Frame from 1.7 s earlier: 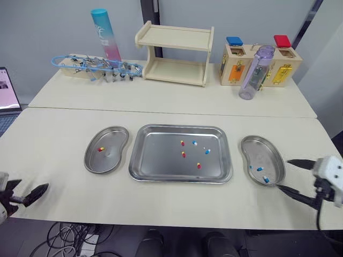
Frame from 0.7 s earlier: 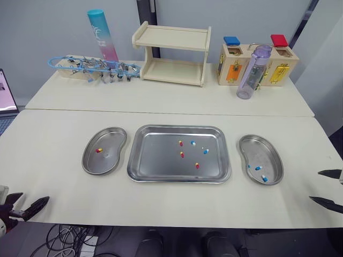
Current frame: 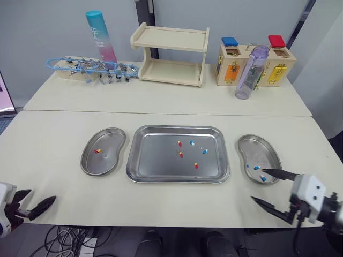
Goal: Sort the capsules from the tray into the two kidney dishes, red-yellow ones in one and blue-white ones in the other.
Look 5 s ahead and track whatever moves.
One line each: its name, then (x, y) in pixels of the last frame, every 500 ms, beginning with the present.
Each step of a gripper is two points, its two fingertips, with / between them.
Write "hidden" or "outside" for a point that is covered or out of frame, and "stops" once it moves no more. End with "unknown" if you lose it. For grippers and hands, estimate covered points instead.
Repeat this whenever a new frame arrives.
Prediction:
red-yellow capsule: (182, 155) (182, 155) (182, 155) (182, 155) (182, 154) (176, 149) (125, 138) hidden hidden (101, 153) (101, 153)
left gripper: (32, 190)/(56, 196) (88, 174)/(105, 184) (144, 159)/(153, 171) (179, 150)/(182, 163) (180, 151)/(183, 159) (176, 146)/(178, 151) (125, 137)/(130, 139) (90, 137)/(106, 139) (63, 151)/(87, 154) (28, 175)/(54, 180) (27, 182)/(52, 187)
right gripper: (261, 170)/(250, 196) (248, 171)/(236, 197) (234, 173)/(222, 197) (226, 173)/(213, 197) (225, 171)/(212, 194) (221, 166)/(208, 190) (200, 155)/(190, 181) (191, 154)/(183, 181) (226, 156)/(217, 181) (284, 157)/(273, 179) (307, 168)/(297, 189)

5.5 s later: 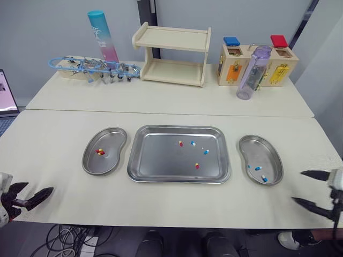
red-yellow capsule: (181, 143) (181, 143) (181, 143) (181, 143) (177, 142) (166, 137) (146, 137) (100, 149) hidden hidden (91, 167)
left gripper: (29, 183)/(54, 187) (35, 176)/(60, 183) (117, 146)/(130, 165) (154, 140)/(163, 155) (172, 135)/(178, 147) (164, 133)/(168, 142) (146, 135)/(149, 140) (95, 147)/(104, 149) (85, 144)/(106, 149) (84, 142)/(107, 150) (68, 141)/(92, 152)
right gripper: (300, 172)/(291, 197) (237, 167)/(222, 188) (225, 169)/(211, 191) (219, 165)/(204, 187) (214, 162)/(199, 183) (208, 158)/(194, 181) (200, 154)/(188, 178) (183, 151)/(175, 177) (181, 154)/(174, 181) (182, 156)/(175, 182) (202, 149)/(193, 175)

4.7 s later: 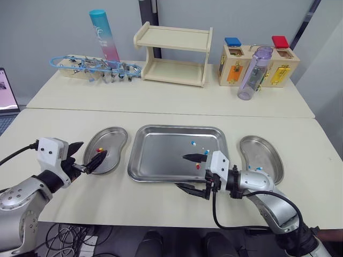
left gripper: (84, 142)/(107, 150) (56, 154)/(80, 163) (26, 186)/(52, 193) (27, 190)/(53, 196) (25, 189)/(50, 197) (25, 184)/(49, 194) (42, 184)/(61, 199) (136, 148)/(144, 172) (168, 152)/(173, 171) (195, 156)/(198, 171) (198, 159)/(201, 170)
right gripper: (182, 157)/(175, 183) (232, 155)/(223, 181) (308, 172)/(296, 194) (308, 172)/(296, 194) (300, 168)/(289, 192) (274, 167)/(264, 193) (229, 179)/(215, 204) (225, 181)/(212, 206) (223, 179)/(209, 203) (222, 178)/(207, 201) (222, 177)/(208, 201)

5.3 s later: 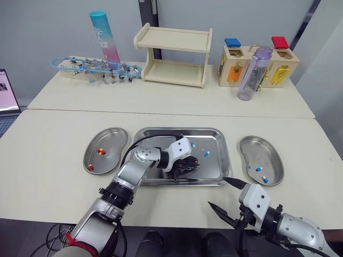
red-yellow capsule: (197, 162) (195, 157) (150, 138) (130, 149) (114, 158) stops
left gripper: (198, 160)/(200, 165) (196, 155)/(198, 159) (148, 135)/(152, 139) (114, 141)/(127, 146) (81, 150)/(101, 155) (50, 168)/(73, 174) (35, 181)/(59, 188) (59, 186)/(79, 197) (112, 184)/(125, 206) (133, 178)/(145, 202) (141, 175)/(153, 198)
right gripper: (222, 178)/(208, 201) (221, 175)/(207, 199) (212, 167)/(200, 192) (201, 162)/(192, 190) (202, 160)/(196, 189) (252, 165)/(243, 190) (298, 172)/(286, 193) (305, 171)/(294, 192) (306, 172)/(296, 194) (273, 160)/(267, 180) (241, 150)/(239, 167)

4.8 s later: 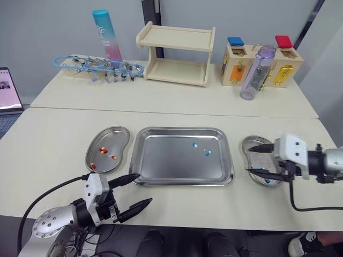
blue-white capsule: (206, 154) (206, 153) (205, 153) (205, 153) (206, 150) (252, 163) (256, 163) (252, 156) (251, 153) stops
left gripper: (140, 175)/(153, 198) (142, 175)/(153, 199) (143, 176)/(154, 200) (144, 177)/(154, 200) (144, 176)/(153, 201) (158, 174)/(165, 204) (165, 170)/(171, 201) (136, 167)/(146, 192) (67, 160)/(88, 170) (93, 167)/(111, 182) (120, 174)/(135, 194)
right gripper: (248, 150)/(245, 169) (232, 150)/(230, 164) (216, 150)/(215, 160) (204, 150)/(204, 155) (205, 148)/(205, 152) (250, 161)/(250, 164) (265, 151)/(260, 162) (277, 146)/(266, 167) (306, 161)/(291, 180) (314, 169)/(299, 187) (323, 177)/(307, 194)

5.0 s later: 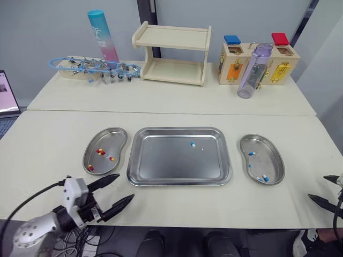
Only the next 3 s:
blue-white capsule: (193, 145) (193, 145) (193, 145) (193, 145) (208, 147) (229, 151) (262, 166)
left gripper: (120, 174)/(135, 194) (136, 173)/(151, 192) (139, 169)/(156, 188) (141, 169)/(158, 187) (152, 170)/(165, 194) (165, 171)/(173, 202) (175, 171)/(181, 204)
right gripper: (323, 177)/(307, 194) (312, 137)/(295, 156) (221, 135)/(214, 147) (197, 139)/(191, 148) (208, 144)/(205, 150) (229, 149)/(227, 152) (267, 155)/(260, 162)

